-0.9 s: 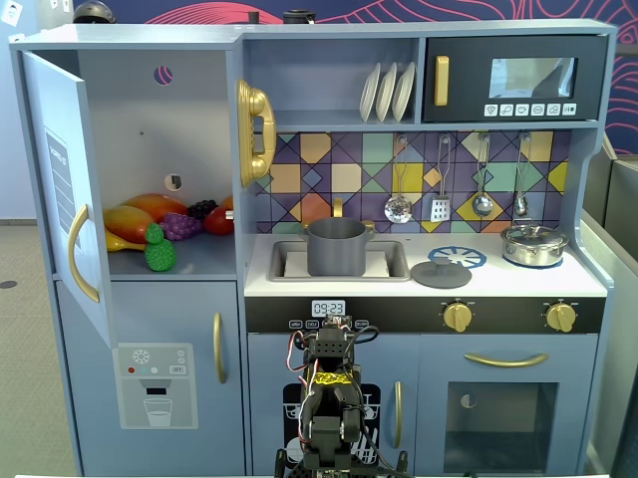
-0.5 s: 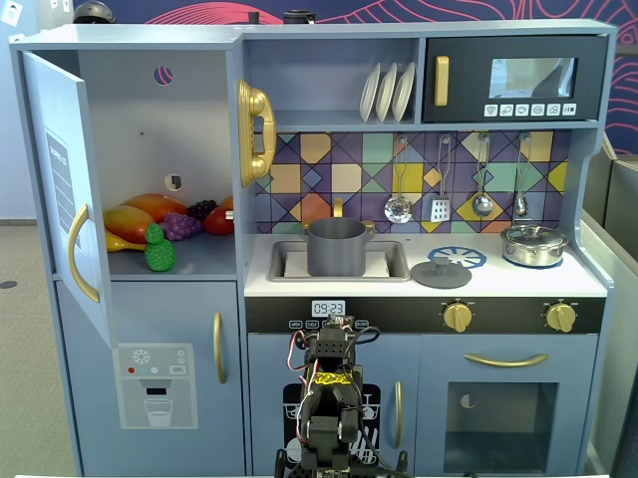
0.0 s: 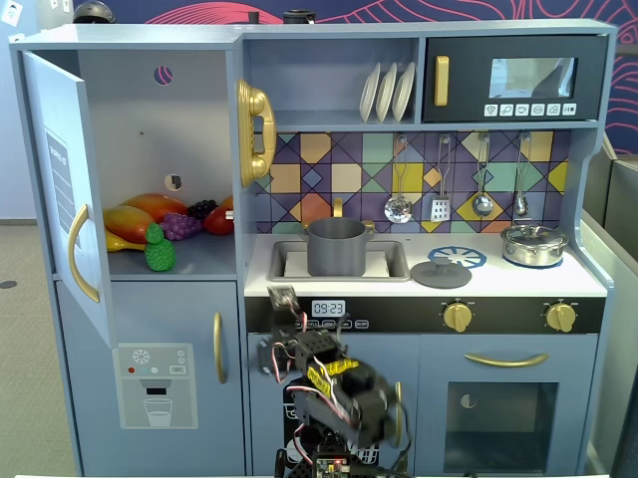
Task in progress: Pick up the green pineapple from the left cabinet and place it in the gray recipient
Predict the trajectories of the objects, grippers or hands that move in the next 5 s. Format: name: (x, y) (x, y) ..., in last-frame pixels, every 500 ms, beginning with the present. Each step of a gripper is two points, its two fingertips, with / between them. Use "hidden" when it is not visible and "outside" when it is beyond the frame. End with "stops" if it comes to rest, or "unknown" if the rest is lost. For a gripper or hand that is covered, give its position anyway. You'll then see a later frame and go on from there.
green toy pineapple: (158, 249) (158, 249) (158, 249) (158, 249) (158, 249) (158, 247) (153, 214) (225, 164) (308, 181) hidden hidden
black robot gripper: (260, 344)/(266, 341) (182, 291)/(188, 288) (183, 274)/(210, 264) (177, 264)/(209, 249) (151, 259)/(187, 243) (133, 256)/(163, 247) (133, 221)/(166, 212) (202, 159)/(242, 157) (291, 174)/(324, 175) (316, 194)/(354, 196) (319, 220)/(345, 221)

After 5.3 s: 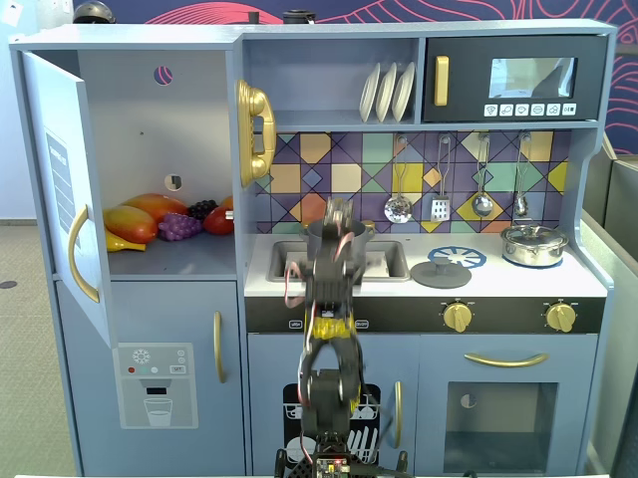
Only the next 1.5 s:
black robot gripper: (323, 235)/(336, 235) (324, 274)/(334, 274) (325, 313)/(333, 313) (325, 337)/(332, 337)

